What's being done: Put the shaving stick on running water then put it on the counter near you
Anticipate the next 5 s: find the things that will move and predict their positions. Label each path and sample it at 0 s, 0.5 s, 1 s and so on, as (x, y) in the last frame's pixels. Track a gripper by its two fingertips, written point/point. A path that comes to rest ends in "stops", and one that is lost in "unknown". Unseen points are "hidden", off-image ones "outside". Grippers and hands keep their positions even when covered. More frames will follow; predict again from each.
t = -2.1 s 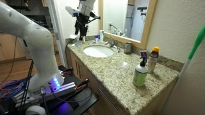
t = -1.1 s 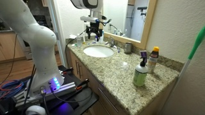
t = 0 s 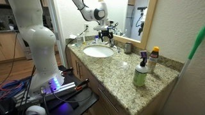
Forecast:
blue shaving razor: (119, 50) (119, 50) (119, 50) (119, 50) (119, 50) (119, 50) (115, 50) (121, 50) (117, 45) (112, 45) (107, 46)
gripper: (110, 42)/(103, 42) (116, 40)/(108, 41) (121, 42)/(114, 43) (120, 47)/(113, 48) (121, 49)/(114, 50) (119, 51)/(113, 51) (116, 50)/(114, 51) (122, 52)/(120, 52) (118, 44)/(117, 45) (109, 43)/(108, 43) (107, 47)/(106, 47)

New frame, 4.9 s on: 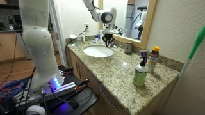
blue shaving razor: (107, 46) (103, 49) (103, 49) (104, 48) stops
gripper: (108, 46)/(107, 46) (103, 51)/(101, 50) (103, 49)/(102, 49) (104, 48)/(103, 48) stops

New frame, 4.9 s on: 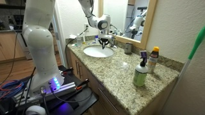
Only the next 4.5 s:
blue shaving razor: (103, 48) (108, 46) (108, 42) (107, 40) (101, 47) (102, 56) (106, 61) (106, 65) (104, 69) (103, 71)
gripper: (104, 48)/(103, 47) (109, 46)/(108, 46) (110, 40)/(109, 40) (109, 41)/(108, 41) (102, 46)/(100, 46) (99, 58)/(98, 59) (108, 61)/(107, 61) (108, 64)/(106, 64) (104, 70)/(103, 70) (107, 70)/(101, 70)

